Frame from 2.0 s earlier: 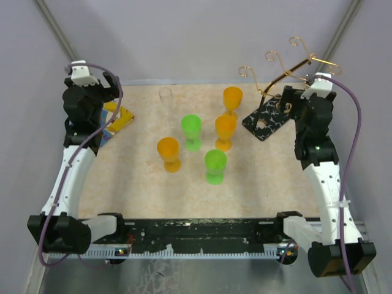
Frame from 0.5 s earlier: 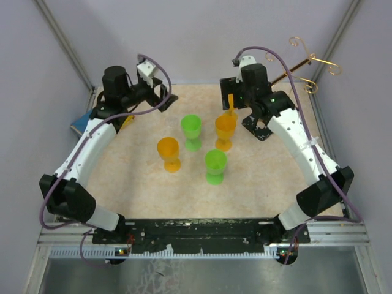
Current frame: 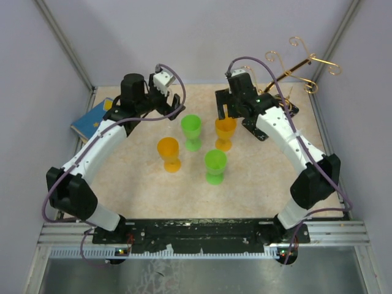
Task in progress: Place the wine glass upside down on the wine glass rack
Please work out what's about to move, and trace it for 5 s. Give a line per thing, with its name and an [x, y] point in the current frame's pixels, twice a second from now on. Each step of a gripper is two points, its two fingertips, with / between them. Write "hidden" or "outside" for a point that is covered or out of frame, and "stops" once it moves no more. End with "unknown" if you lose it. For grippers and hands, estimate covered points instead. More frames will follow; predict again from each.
green plastic goblet: [192, 132] [192, 132] [191, 132] [189, 131] [189, 121] [187, 98] [173, 106] [144, 119] [138, 122] stops
orange plastic goblet: [225, 132] [225, 132] [225, 132] [224, 132] [225, 135] [245, 146] [264, 156] [282, 153] [293, 149] [300, 143] [306, 139]
robot's left gripper: [170, 94]/[185, 107] [175, 106]/[188, 118] [177, 112]/[188, 120] [182, 117]/[184, 118] [184, 108]/[184, 108] [182, 86]/[182, 86] [167, 91]/[167, 91] [134, 108]/[134, 108] [125, 112]/[125, 112] [125, 110]/[125, 110] [128, 111]/[130, 111]
robot's right gripper: [222, 113]/[242, 110] [223, 122]/[244, 119] [223, 126]/[243, 122] [230, 128]/[235, 127] [235, 128]/[235, 128] [257, 141]/[258, 141] [280, 155]/[280, 155] [296, 153]/[296, 153] [310, 149]/[311, 149] [321, 136]/[321, 136] [321, 139]/[322, 139]

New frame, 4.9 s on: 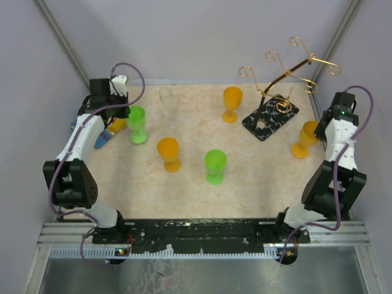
robot's left gripper: [128, 111]/[129, 111] [129, 110]/[131, 111] [129, 111]/[132, 111] [123, 107]/[130, 108] [121, 96]/[130, 97] [121, 88]/[134, 90] [118, 86]/[138, 90] [117, 86]/[137, 90] [118, 87]/[138, 91] stops
robot's right gripper: [321, 139]/[322, 139] [320, 141]/[322, 142] [318, 139]/[326, 143] [316, 131]/[338, 140] [324, 105]/[349, 116] [295, 79]/[318, 88] [272, 83]/[292, 91] [261, 84]/[279, 92] [255, 83]/[272, 91] [256, 88]/[275, 95] [250, 96]/[268, 102]

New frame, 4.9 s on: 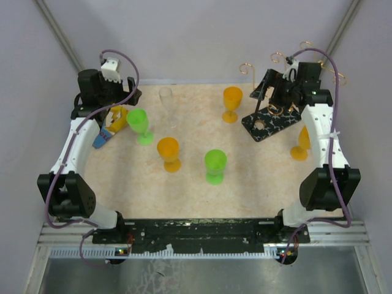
gold wine glass rack with black base: [281, 105] [281, 105] [281, 105] [281, 105] [279, 105] [278, 107] [274, 107] [267, 109] [256, 114] [245, 122] [243, 124]
robot's right gripper: [250, 96]/[268, 102] [251, 95]/[269, 101] [254, 84]/[271, 92] [257, 78]/[272, 87] [251, 77]/[265, 85] [244, 80]/[255, 87] [241, 83]/[251, 89] [239, 90]/[249, 95] [227, 103]/[237, 106] [213, 118]/[223, 117] [219, 117]/[235, 114]

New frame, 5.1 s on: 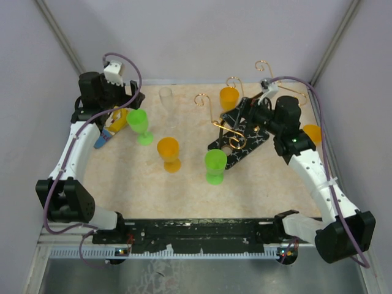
clear wine glass: [168, 107] [168, 107] [168, 107] [168, 107] [168, 107] [164, 91] [158, 75] [163, 69] [172, 73] [182, 78] [192, 82]
robot's left gripper: [125, 90]/[144, 96] [127, 85]/[146, 91] [142, 79]/[159, 85] [150, 83]/[163, 88] [159, 89]/[165, 91] [165, 89]/[165, 89] [154, 81]/[154, 81] [157, 68]/[157, 68] [166, 68]/[166, 68] stops
robot's right gripper: [221, 114]/[238, 112] [234, 107]/[254, 105] [254, 71]/[280, 76] [261, 81]/[288, 86] [262, 81]/[289, 86] [262, 81]/[289, 85] [249, 75]/[274, 79] [224, 61]/[239, 70] [203, 56]/[210, 66] [185, 54]/[190, 64] [183, 53]/[188, 63]

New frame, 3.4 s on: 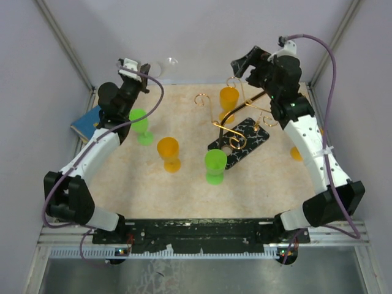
clear wine glass: [160, 67] [170, 72] [179, 76] [189, 81] [199, 85] [208, 90] [218, 94] [228, 99] [238, 103] [247, 108] [257, 112]
robot's left gripper: [150, 65]/[150, 65] [164, 69]/[164, 69] [167, 69]/[167, 69] [168, 70]/[168, 70] [166, 69]/[166, 69] [168, 70]/[168, 70] [173, 72]/[173, 72] [181, 73]/[181, 73] [182, 76]/[189, 80] [172, 77]/[186, 84] [151, 58]/[167, 64]
robot's right gripper: [232, 63]/[251, 70] [206, 63]/[215, 73] [187, 51]/[194, 62] [183, 54]/[188, 63] [186, 55]/[193, 64] [185, 46]/[192, 55] [181, 50]/[185, 55] [186, 42]/[188, 45] [188, 41]/[190, 43] [218, 41]/[221, 41] [285, 34]/[289, 34]

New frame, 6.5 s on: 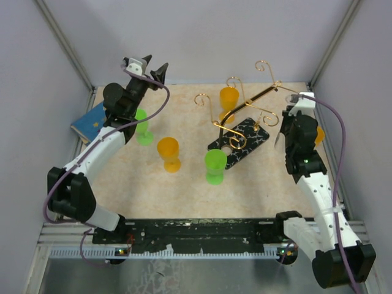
clear wine glass: [285, 125] [283, 122] [281, 119] [282, 116] [284, 113] [284, 111] [285, 108] stops
robot's left gripper: [151, 56]/[166, 63] [151, 56]/[166, 63] [154, 50]/[168, 57] [161, 46]/[174, 54] [152, 42]/[165, 50] [155, 45]/[167, 54] [154, 47]/[166, 55] [152, 45]/[163, 54] [153, 47]/[164, 56] stops
robot's right gripper: [290, 113]/[293, 113] [291, 119]/[293, 119] [281, 116]/[284, 116] [283, 114]/[285, 114] [288, 109]/[290, 109] [289, 106]/[292, 107] [291, 102]/[294, 103] [289, 101]/[291, 101] [287, 104]/[289, 104] [287, 102]/[289, 102] [288, 100]/[290, 101]

